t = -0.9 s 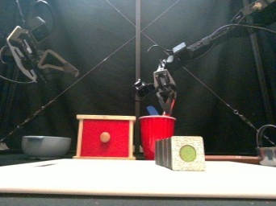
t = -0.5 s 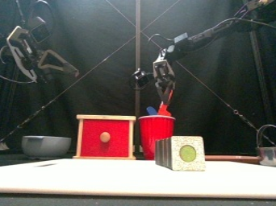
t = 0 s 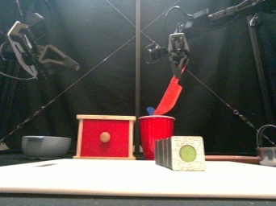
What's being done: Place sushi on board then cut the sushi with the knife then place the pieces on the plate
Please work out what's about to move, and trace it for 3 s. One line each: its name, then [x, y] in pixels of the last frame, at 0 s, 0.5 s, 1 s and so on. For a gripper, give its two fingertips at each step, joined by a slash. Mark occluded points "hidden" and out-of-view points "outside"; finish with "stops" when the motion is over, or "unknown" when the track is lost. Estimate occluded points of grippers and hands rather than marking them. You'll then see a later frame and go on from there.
red plastic knife: [171, 93] [176, 67] [167, 71] [165, 77] [162, 84] [161, 92] [161, 94]
left gripper: [78, 67]/[77, 69] [80, 61]/[78, 64] [83, 56]/[82, 58] [98, 50]/[96, 53] [109, 60]/[109, 69] [121, 85]/[119, 97] [127, 99]/[123, 107]
right gripper: [178, 78]/[176, 77] [186, 52]/[185, 52] [188, 58]/[188, 60] [190, 68]/[189, 70] [190, 74]/[189, 76] [187, 80]/[187, 83] [188, 82]/[188, 84]

